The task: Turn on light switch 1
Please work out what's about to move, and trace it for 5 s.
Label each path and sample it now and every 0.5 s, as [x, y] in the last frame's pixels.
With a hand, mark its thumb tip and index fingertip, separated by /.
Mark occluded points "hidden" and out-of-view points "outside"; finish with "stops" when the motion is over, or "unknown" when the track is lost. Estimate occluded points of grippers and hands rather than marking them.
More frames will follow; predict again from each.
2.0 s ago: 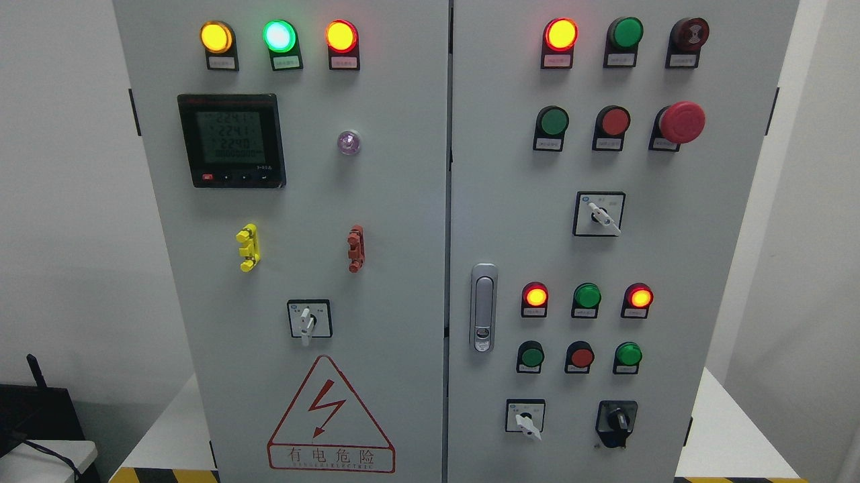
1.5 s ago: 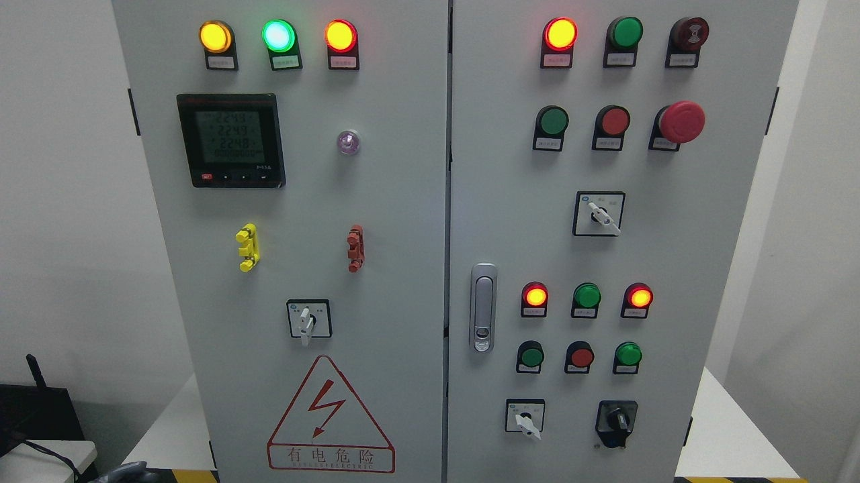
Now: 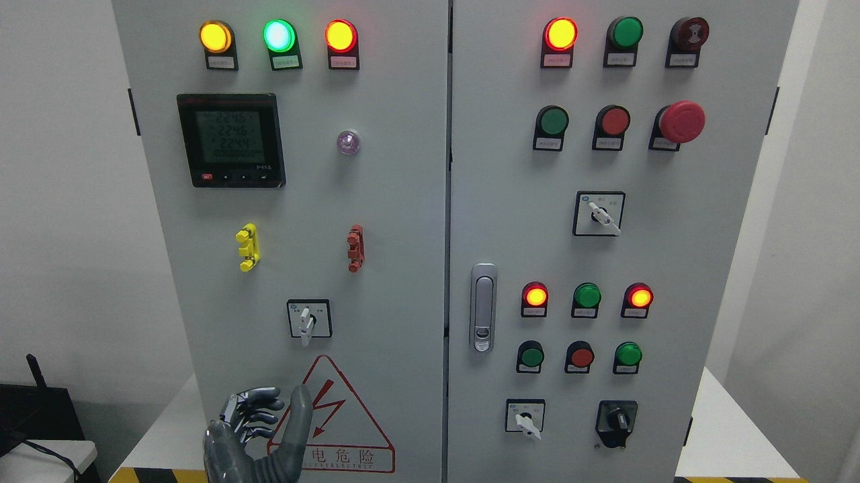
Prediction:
grey robot hand: [301, 388]/[278, 392] [309, 374]/[285, 379] [317, 360]/[293, 367] [321, 344]/[298, 353] [323, 336]/[299, 346] [321, 327]/[299, 340] [320, 322]/[300, 338] stops

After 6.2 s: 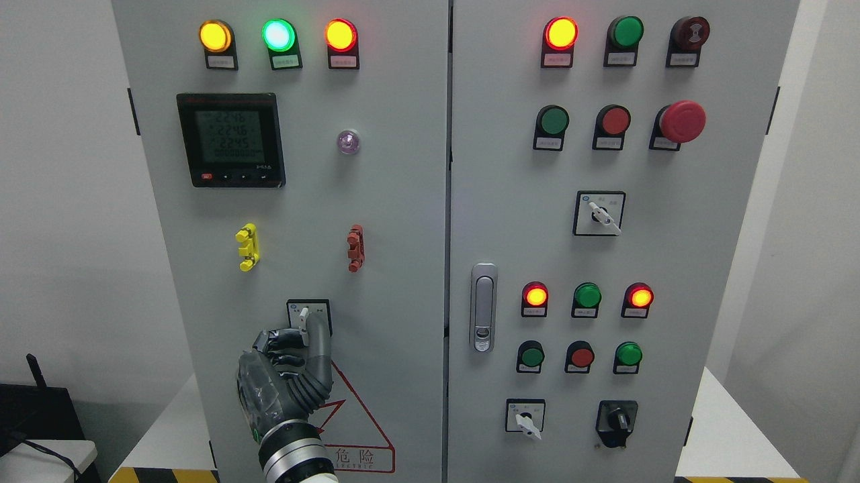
grey robot hand: [314, 315]/[301, 334] [310, 314]/[299, 333] [304, 315]/[296, 333] [302, 315]/[294, 335] [309, 313]/[296, 336] [317, 316]/[299, 345] [313, 333]/[299, 363] [310, 343]/[298, 374] outside outside outside

